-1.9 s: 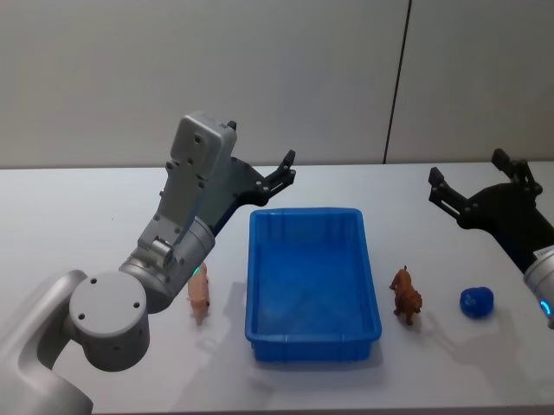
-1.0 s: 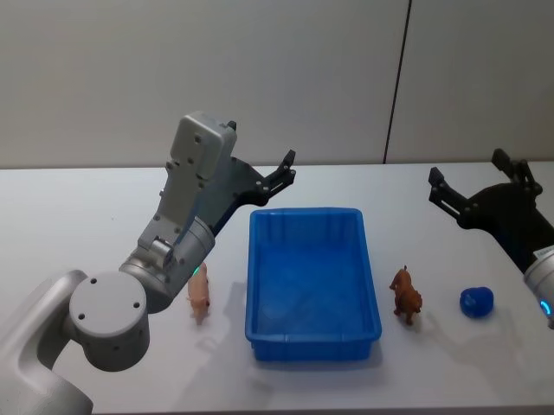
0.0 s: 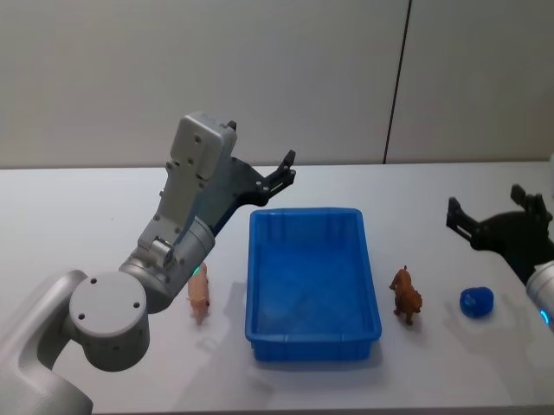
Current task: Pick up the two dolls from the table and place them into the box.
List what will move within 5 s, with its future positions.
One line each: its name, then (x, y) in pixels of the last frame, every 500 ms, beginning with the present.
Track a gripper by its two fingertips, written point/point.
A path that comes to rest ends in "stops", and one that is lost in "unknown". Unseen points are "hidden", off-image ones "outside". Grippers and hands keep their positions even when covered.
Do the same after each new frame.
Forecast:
blue round toy: (477, 302) (477, 302) (477, 302) (476, 302) (462, 287) (440, 263) (417, 239) (353, 252) (302, 267) (304, 295) (306, 322)
robot's right gripper: (456, 206)/(515, 194) (462, 250)/(517, 239) (456, 280)/(507, 268) (454, 297)/(494, 287) (462, 301)/(480, 295) (451, 277)/(465, 272) (411, 239)/(421, 233) (345, 227)/(351, 222) (285, 236)/(306, 216) (295, 238)/(336, 206) (344, 244)/(389, 217)

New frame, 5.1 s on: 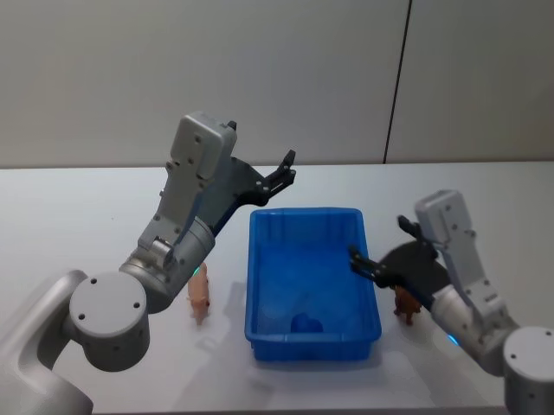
blue round toy: (306, 328) (306, 328) (306, 328) (306, 328) (306, 328) (306, 328) (306, 328) (306, 328) (306, 328) (306, 328) (301, 317)
brown toy lion: (406, 295) (406, 295) (406, 295) (406, 295) (406, 295) (406, 289) (406, 280) (384, 242) (335, 276) (332, 318) (322, 304)
robot's right gripper: (354, 249)/(401, 223) (388, 278)/(435, 253) (397, 304)/(443, 278) (400, 316)/(444, 290) (391, 312)/(433, 285) (395, 305)/(419, 289) (399, 295)/(418, 283) (378, 255)/(398, 241) (322, 232)/(347, 212) (306, 237)/(347, 206) (344, 231)/(391, 204)

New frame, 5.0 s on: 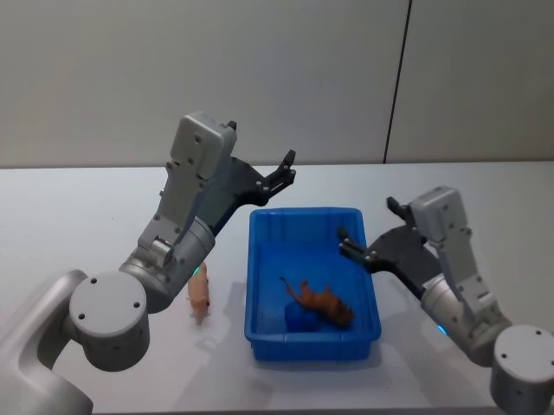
pink toy pig: (198, 290) (198, 290) (198, 290) (198, 290) (198, 290) (198, 290) (198, 290) (198, 289) (198, 289) (198, 288) (197, 276)
robot's left gripper: (231, 126)/(286, 155) (231, 128)/(286, 156) (216, 141)/(271, 165) (202, 167)/(256, 184) (187, 197)/(239, 208) (178, 228)/(229, 237) (176, 252)/(225, 262) (171, 261)/(218, 271) (168, 262)/(215, 271) (172, 267)/(213, 271) (181, 277)/(201, 279)
robot's right gripper: (344, 231)/(391, 204) (375, 230)/(426, 207) (384, 230)/(436, 208) stops

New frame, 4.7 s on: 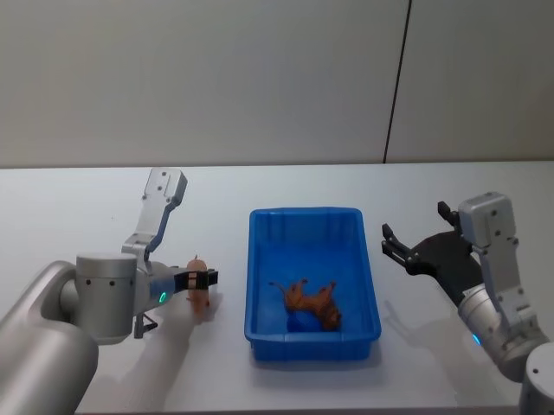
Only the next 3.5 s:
pink toy pig: (198, 288) (197, 268) (195, 248) (219, 200) (255, 161) (300, 212) (316, 247) (311, 249)
robot's left gripper: (175, 270)/(208, 274) (182, 277)/(199, 278) (186, 238)/(203, 241) (210, 184)/(227, 188) (249, 150)/(266, 155) (297, 138)/(318, 147) (314, 134)/(351, 155) (292, 122)/(333, 152)

